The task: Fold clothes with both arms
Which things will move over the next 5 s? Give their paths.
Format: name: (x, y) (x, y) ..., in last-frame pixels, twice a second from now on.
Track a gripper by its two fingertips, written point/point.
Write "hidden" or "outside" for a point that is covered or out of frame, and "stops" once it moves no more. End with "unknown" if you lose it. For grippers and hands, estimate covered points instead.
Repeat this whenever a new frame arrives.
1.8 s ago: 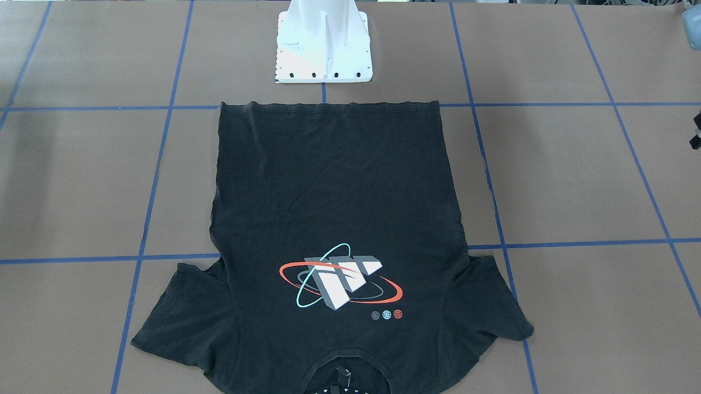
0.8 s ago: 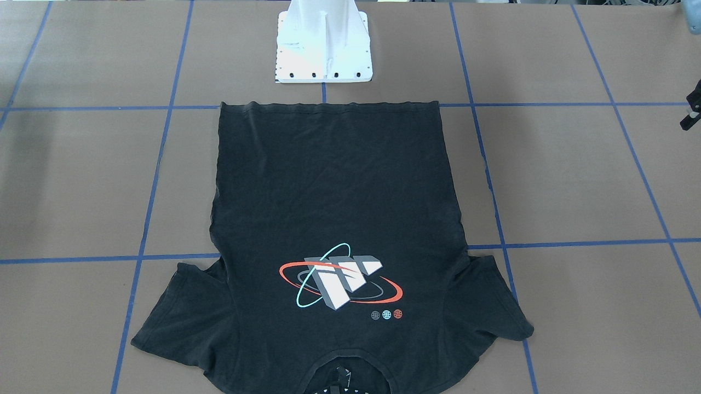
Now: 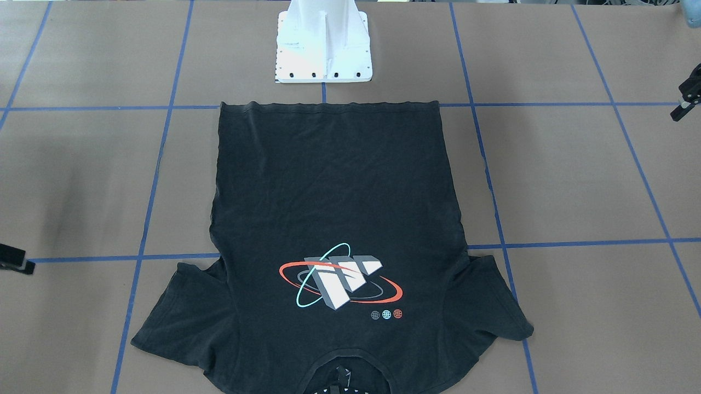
robot's right gripper: (31, 267)/outside (114, 327)/(74, 322) (141, 347)/(104, 342) (146, 348)/(116, 345) (148, 346)/(123, 344) (144, 347)/(127, 345) (142, 338)/(142, 338) (133, 307)/(133, 307) (144, 309)/(143, 309) (202, 307)/(202, 307) (260, 300)/(260, 300)

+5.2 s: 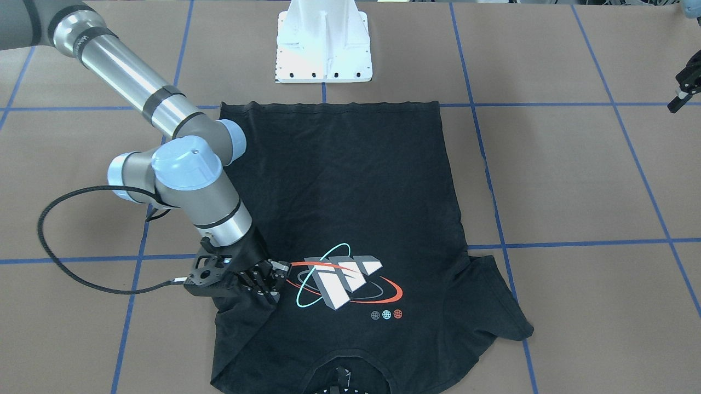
robot's left gripper: outside/(672, 111) outside/(671, 113) (681, 163)/(636, 148) (621, 219)/(577, 203) (603, 265)/(562, 250) (571, 297)/(530, 282) (557, 318)/(522, 305) (553, 331)/(526, 322) (556, 334)/(533, 325) (554, 338)/(532, 330) (546, 339)/(525, 332)
robot's right gripper: (274, 302)/(274, 302) (289, 305)/(288, 305) (304, 300)/(278, 300) (302, 261)/(262, 264) (263, 222)/(225, 226) (211, 206)/(175, 210) (180, 187)/(146, 191) (171, 182)/(137, 185) stops

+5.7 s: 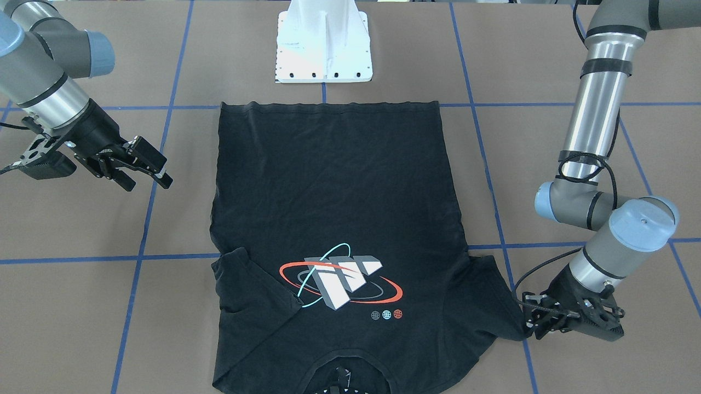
robot's left gripper: (537, 337)/(523, 332) (530, 335)/(529, 334) (530, 327)/(530, 327) (532, 305)/(532, 305) (512, 302)/(512, 302) (450, 298)/(449, 298) (420, 302)/(420, 302) (413, 311)/(413, 311) (411, 312)/(405, 311) (434, 274)/(403, 264) (454, 229)/(423, 215)
robot's right gripper: (169, 186)/(135, 189) (170, 186)/(135, 189) (172, 187)/(137, 190) (172, 187)/(138, 190) (173, 186)/(138, 189) (173, 188)/(138, 191) (172, 191)/(138, 193) (173, 191)/(139, 194) (181, 190)/(147, 192) (200, 174)/(171, 171) (230, 142)/(204, 130)

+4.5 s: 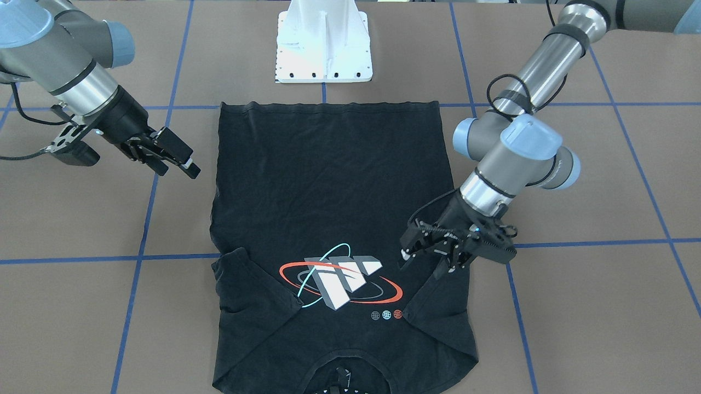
robot's left gripper: (432, 279)/(402, 270) (453, 231)/(423, 217) (457, 210)/(425, 198) (459, 187)/(428, 174) (460, 186)/(428, 172) (462, 186)/(430, 173) (463, 190)/(431, 177) (465, 190)/(433, 177) (450, 175)/(422, 169) (458, 127)/(434, 126) (452, 107)/(428, 109)
robot's right gripper: (197, 176)/(168, 173) (228, 145)/(202, 133) (240, 118)/(215, 103) (232, 116)/(210, 102) (236, 109)/(216, 97) (235, 109)/(217, 98) (231, 110)/(218, 101) (226, 107)/(223, 105) (217, 98)/(217, 98) (211, 91)/(211, 91) (210, 89)/(210, 89)

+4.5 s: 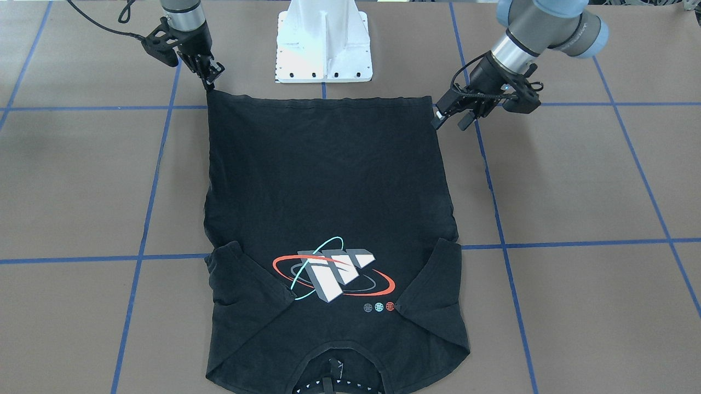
robot's left gripper: (458, 130)/(433, 128) (454, 109)/(429, 111) (444, 96)/(421, 100) (445, 94)/(424, 100) (435, 93)/(419, 98) (428, 94)/(415, 99) (428, 94)/(417, 98) (426, 96)/(420, 98) (425, 95)/(425, 95) (422, 85)/(422, 85) (427, 85)/(420, 87)

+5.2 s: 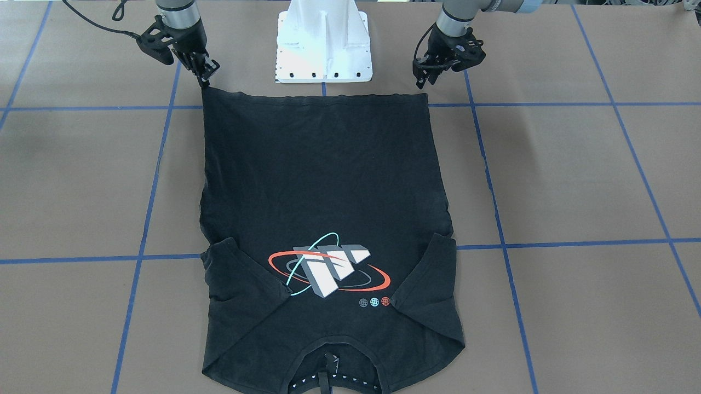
black printed T-shirt: (328, 244) (327, 244) (327, 244) (326, 244) (326, 244) (326, 244) (326, 244) (325, 238) (323, 230) (322, 226) (322, 232)
robot's left gripper: (429, 85)/(418, 89) (427, 88)/(417, 91) (429, 91)/(419, 95) (429, 93)/(419, 96) (427, 93)/(417, 96) (426, 95)/(419, 97) (420, 94)/(420, 94) (416, 87)/(416, 87) (412, 70)/(412, 70) (413, 51)/(413, 51) (424, 71)/(424, 71)
robot's right gripper: (206, 88)/(206, 88) (206, 89)/(206, 89) (205, 89)/(205, 89) (205, 89)/(205, 89) (205, 89)/(205, 89) (205, 89)/(205, 89) (205, 89)/(205, 89) (205, 88)/(205, 88) (206, 75)/(206, 75) (205, 74)/(205, 74) (204, 105)/(204, 105)

